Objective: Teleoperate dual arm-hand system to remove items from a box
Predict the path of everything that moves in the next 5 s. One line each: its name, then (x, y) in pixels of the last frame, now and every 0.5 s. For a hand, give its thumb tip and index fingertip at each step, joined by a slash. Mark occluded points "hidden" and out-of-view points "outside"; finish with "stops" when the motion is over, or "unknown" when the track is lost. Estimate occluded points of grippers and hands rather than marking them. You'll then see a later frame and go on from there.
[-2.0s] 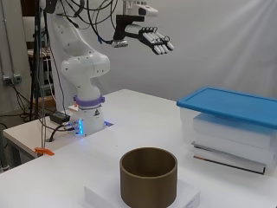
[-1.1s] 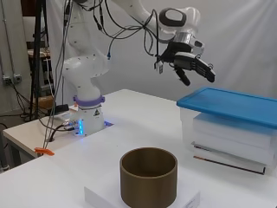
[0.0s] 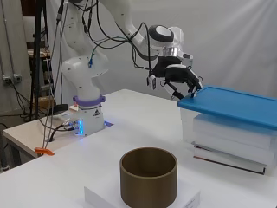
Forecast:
blue plastic lid: (237, 105) (261, 107) hidden hidden hidden hidden hidden hidden hidden hidden hidden
red snack packet: hidden (233, 114) (233, 114) (233, 114) (232, 113) (232, 113) (212, 109) (207, 113) stops
five-fingered robot hand: (183, 99)/(198, 91) (195, 84)/(209, 73) (210, 73)/(228, 71) (229, 92)/(242, 98) (226, 107)/(239, 111) (225, 111)/(242, 116) (217, 107)/(233, 110) (223, 99)/(235, 99) (210, 90)/(222, 95) (204, 102)/(217, 107) (205, 105)/(218, 110)

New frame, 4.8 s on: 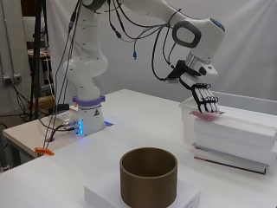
red snack packet: (207, 114) (207, 113) (203, 112) (202, 110) (203, 109) (215, 111) (237, 116) (237, 118) (233, 117) (227, 107) (213, 101)
five-fingered robot hand: (204, 107)/(218, 113) (206, 103)/(219, 107) (202, 106)/(211, 107) (200, 102)/(209, 101) (203, 106)/(215, 106) (216, 109)/(231, 112) (237, 109)/(254, 113) (229, 112)/(246, 118) (226, 112)/(240, 116) (221, 102)/(232, 103) (208, 95)/(218, 95)

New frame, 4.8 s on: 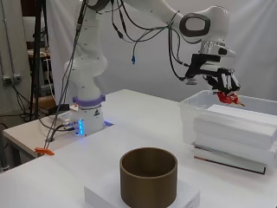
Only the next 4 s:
red snack packet: (229, 97) (190, 107) (151, 117) (122, 129) (134, 133) (159, 127) (150, 144) (146, 166) (146, 166)
five-fingered robot hand: (223, 91)/(235, 91) (185, 100)/(194, 100) (147, 109)/(154, 109) (120, 121)/(125, 121) (132, 125)/(137, 125) (156, 120)/(162, 120) (152, 127)/(157, 132) (163, 119)/(170, 129) (211, 66)/(226, 68)

